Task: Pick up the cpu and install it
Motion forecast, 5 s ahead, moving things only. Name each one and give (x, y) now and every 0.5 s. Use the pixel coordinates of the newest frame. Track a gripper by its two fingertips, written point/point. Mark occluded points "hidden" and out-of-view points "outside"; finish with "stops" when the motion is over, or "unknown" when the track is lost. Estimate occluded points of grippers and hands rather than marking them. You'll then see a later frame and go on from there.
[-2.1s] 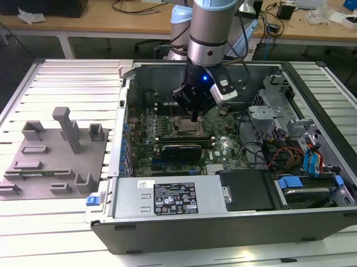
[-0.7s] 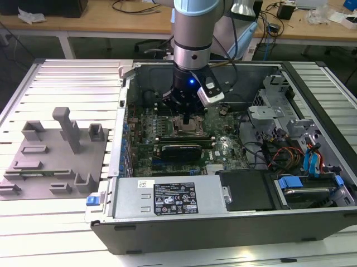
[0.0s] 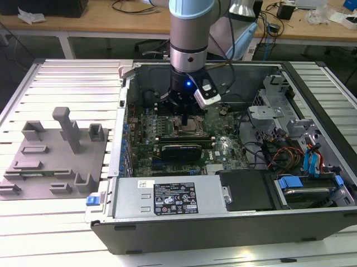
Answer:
gripper: (184, 125)/(184, 125) (182, 126)/(182, 126) (180, 126)/(179, 126) (178, 127)/(178, 127) (178, 128)/(178, 128) (178, 128)/(178, 128) stops

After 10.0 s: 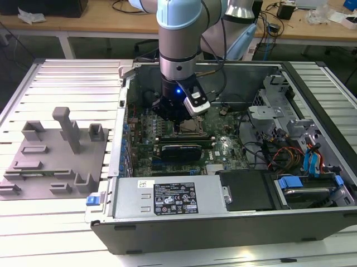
gripper: (177, 130)/(177, 130) (177, 129)/(177, 129) (177, 128)/(177, 128) (177, 126)/(177, 126) (178, 122)/(177, 122) (179, 122)/(179, 122) (185, 122)/(185, 122) (189, 121)/(189, 121) stops

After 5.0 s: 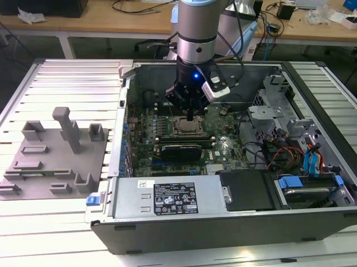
gripper: (189, 120)/(189, 120) (189, 120)/(189, 120) (187, 120)/(187, 120) (185, 120)/(184, 120) (183, 120)/(183, 121) (181, 121)/(180, 121) (176, 121)/(175, 121) (171, 121)/(171, 121) (166, 121)/(166, 121) (164, 118)/(164, 118) (164, 116)/(164, 116)

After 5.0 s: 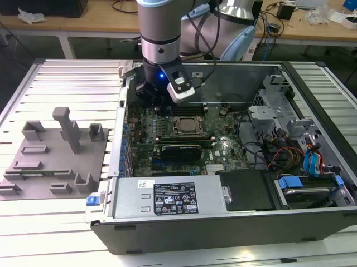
thin silver socket lever: (170, 108) (170, 108) (170, 108) (170, 108) (170, 108) (175, 109) (179, 109) (184, 112) stops
gripper: (164, 116)/(164, 116) (164, 112)/(164, 112) (164, 107)/(164, 107) (164, 106)/(164, 106) (164, 105)/(164, 105) (167, 105)/(166, 105) (171, 105)/(171, 105) (176, 106)/(176, 106) (176, 106)/(176, 106) stops

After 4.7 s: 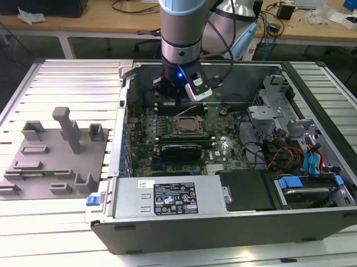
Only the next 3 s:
gripper: (178, 106)/(178, 106) (179, 107)/(179, 107) (180, 108)/(180, 108) (181, 110)/(181, 110) (184, 112)/(184, 112) stops

